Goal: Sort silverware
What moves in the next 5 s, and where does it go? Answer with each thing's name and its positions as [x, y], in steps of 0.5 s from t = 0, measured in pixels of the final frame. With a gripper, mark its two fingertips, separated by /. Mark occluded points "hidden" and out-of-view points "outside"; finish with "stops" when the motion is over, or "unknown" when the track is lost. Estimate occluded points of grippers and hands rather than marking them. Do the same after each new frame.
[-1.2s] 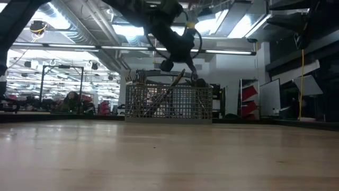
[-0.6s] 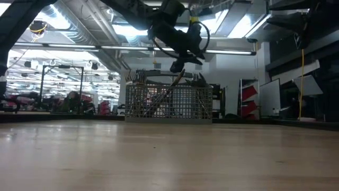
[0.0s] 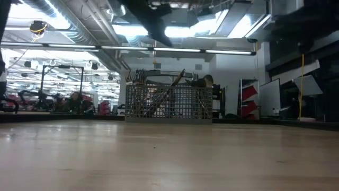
robot's left gripper: [173, 45]/[173, 46] [135, 41]/[135, 39] [119, 40]/[118, 36] [108, 39]/[107, 35] [99, 46]/[98, 43] [96, 48]/[95, 44] [96, 48]/[95, 45] [96, 53]/[95, 50] [95, 62]/[94, 59] stops
robot's right gripper: [275, 23]/[271, 32] [276, 36]/[274, 44] [276, 41]/[274, 48] [275, 53]/[275, 57] [284, 57]/[280, 62] [280, 42]/[275, 50] [269, 28]/[265, 36] [257, 51]/[255, 57] [264, 78]/[261, 83] [264, 76]/[261, 81] [266, 47]/[262, 54]

